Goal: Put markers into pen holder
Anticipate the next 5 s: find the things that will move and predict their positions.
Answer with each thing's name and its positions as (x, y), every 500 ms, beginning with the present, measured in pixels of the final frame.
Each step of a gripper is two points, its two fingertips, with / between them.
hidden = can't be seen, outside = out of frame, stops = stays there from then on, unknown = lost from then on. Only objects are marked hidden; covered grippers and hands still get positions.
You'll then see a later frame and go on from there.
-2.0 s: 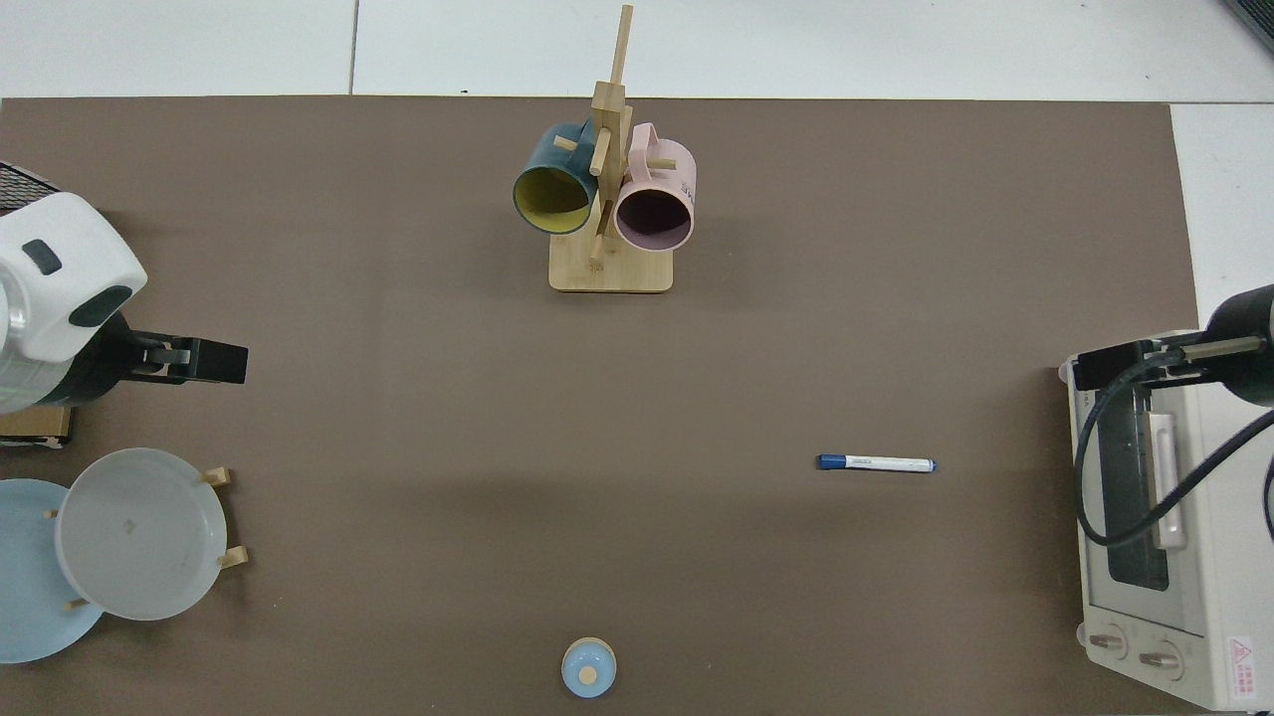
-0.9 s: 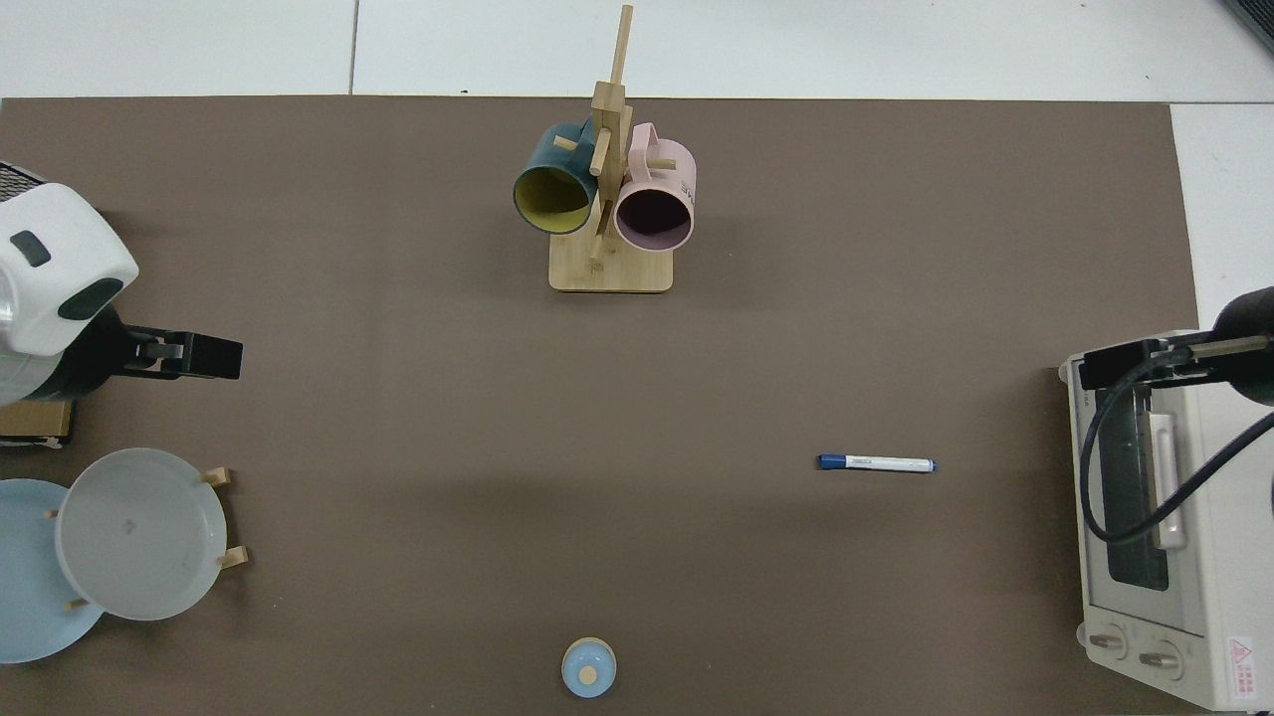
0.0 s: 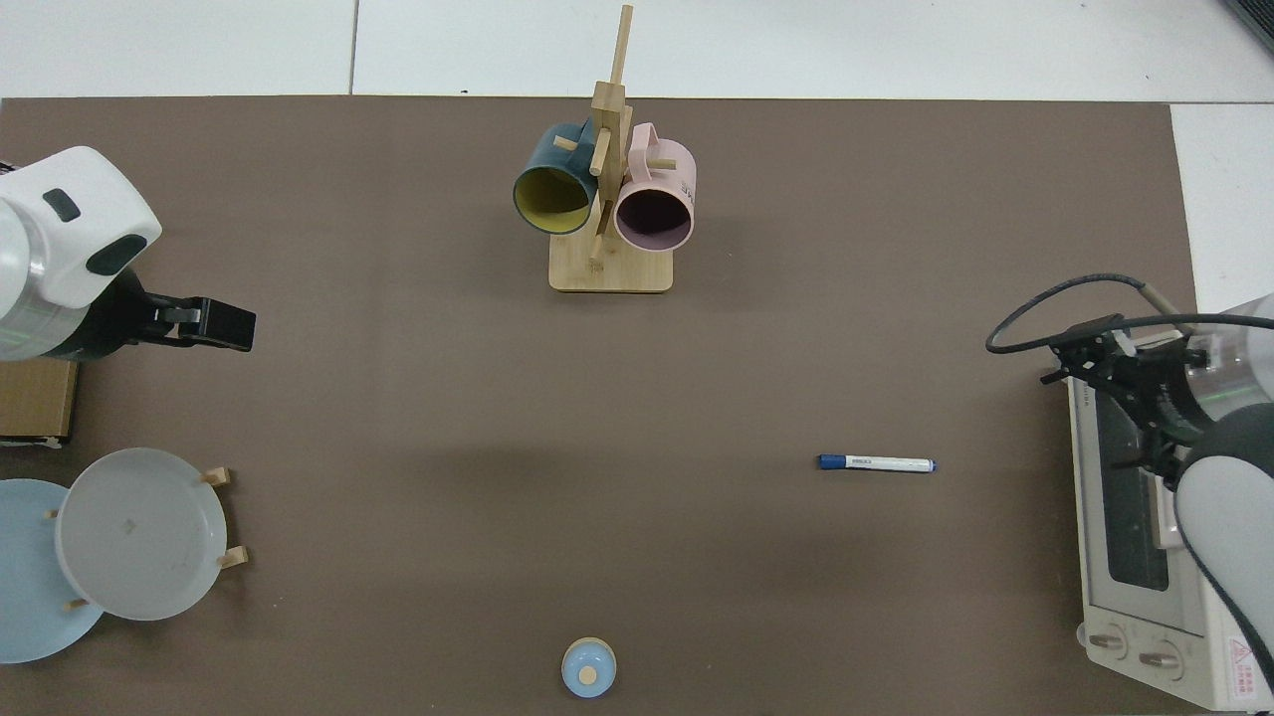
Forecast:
white marker with blue cap: (876, 463) (876, 463) (876, 463) (876, 463) (876, 463) (874, 463) (853, 466) (776, 448) (639, 426) (511, 410) (469, 404)
robot's left gripper: (248, 339)/(143, 333) (253, 342)/(150, 327) (261, 340)/(174, 287) (254, 345)/(184, 272) (252, 375)/(206, 290) (245, 385)/(224, 293) (255, 390)/(249, 295) (259, 396)/(254, 301) (308, 409)/(304, 314) (388, 449)/(377, 347) (399, 449)/(389, 365)
robot's right gripper: (1048, 464)/(1003, 381) (934, 463)/(915, 390) (920, 480)/(908, 410) (915, 497)/(902, 428) (915, 496)/(900, 439) (904, 474)/(899, 461) (879, 457)/(873, 445) (779, 441)/(774, 426) (659, 424)/(656, 408) (535, 418)/(535, 401) (510, 414)/(510, 397)

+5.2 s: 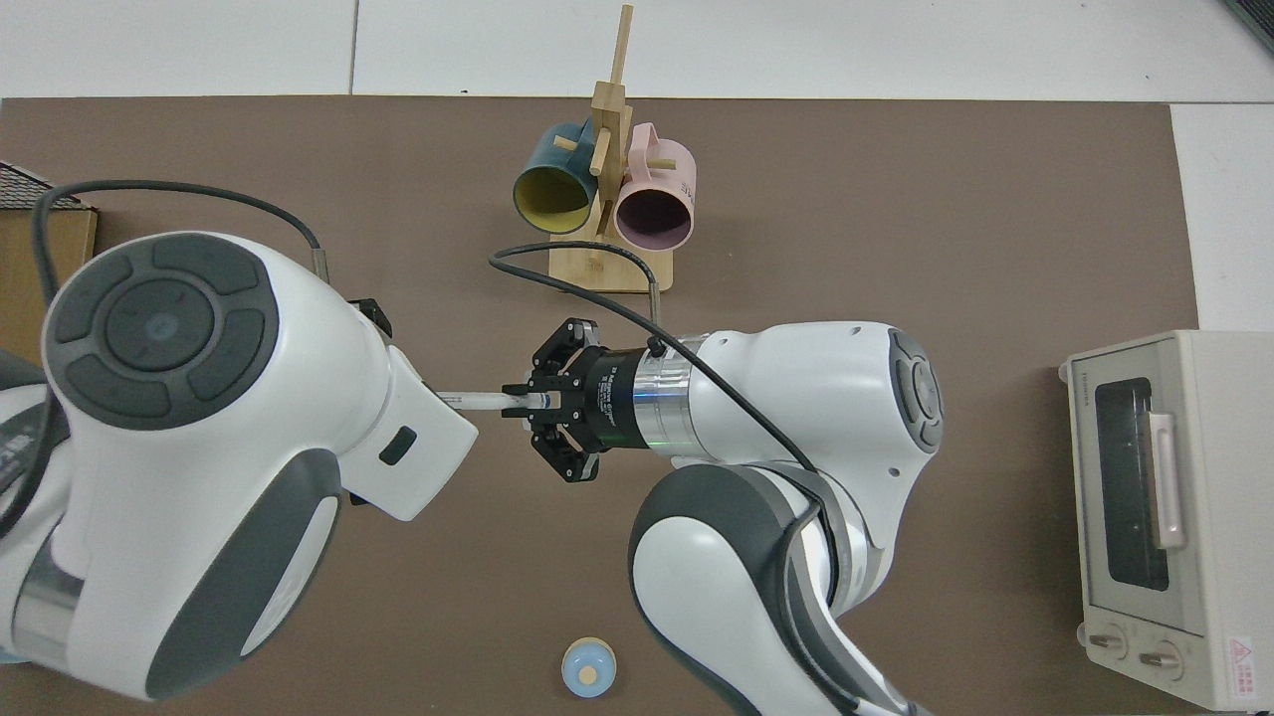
white marker with blue cap: (466, 402) (466, 402) (466, 400) (458, 401) (300, 374) (134, 354) (4, 346) hidden hidden hidden hidden
robot's left gripper: (401, 448)/(393, 375) (408, 414)/(406, 393) (411, 415)/(409, 394) (371, 416)/(368, 395) (224, 396)/(217, 377) (14, 411)/(3, 394) outside outside stops
robot's right gripper: (510, 412)/(510, 395) (511, 411)/(511, 394) (510, 420)/(511, 387) (525, 456)/(522, 361) (671, 456)/(628, 381) (923, 401)/(836, 365) (1111, 340)/(1008, 342) (1182, 347)/(1074, 353) (1178, 355)/(1071, 360) (1178, 360)/(1071, 365) (1177, 368)/(1070, 374)

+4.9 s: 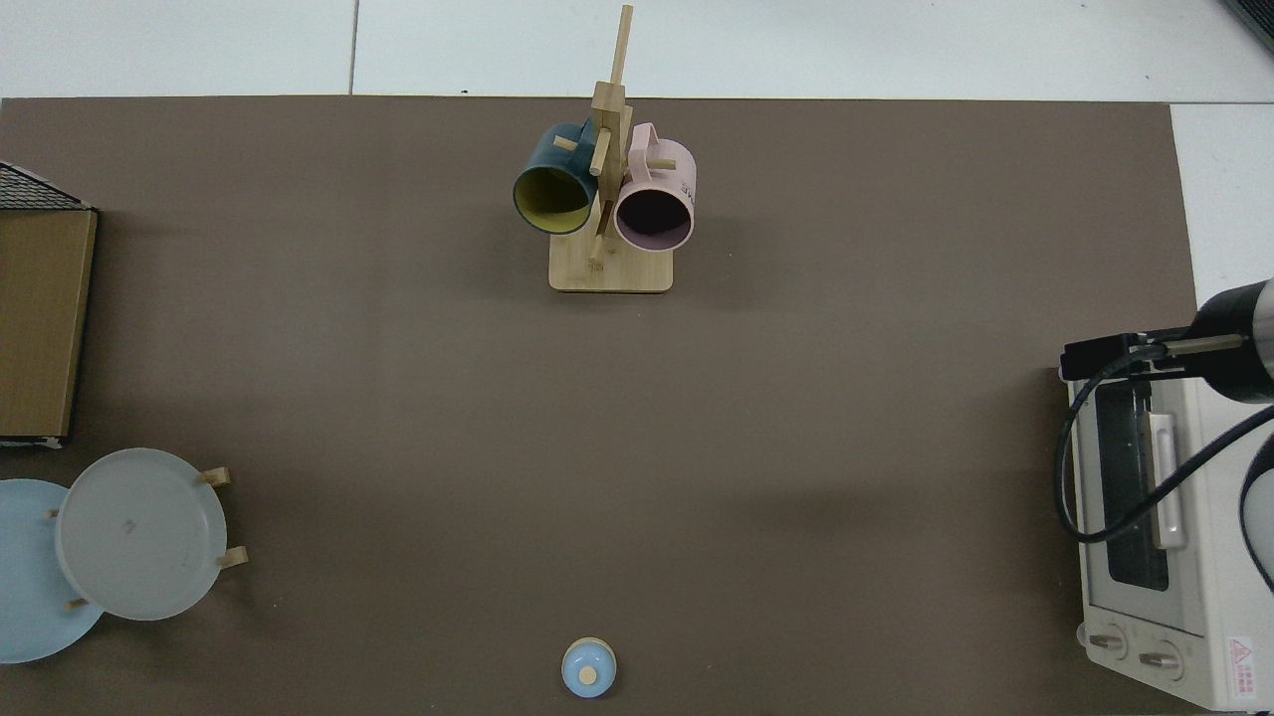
robot's left gripper: outside outside outside outside outside (84, 362)/(57, 274) (208, 379)/(143, 313) (250, 354)/(160, 311) (224, 366)/(114, 344) (213, 386)/(109, 362) (198, 391)/(90, 361)

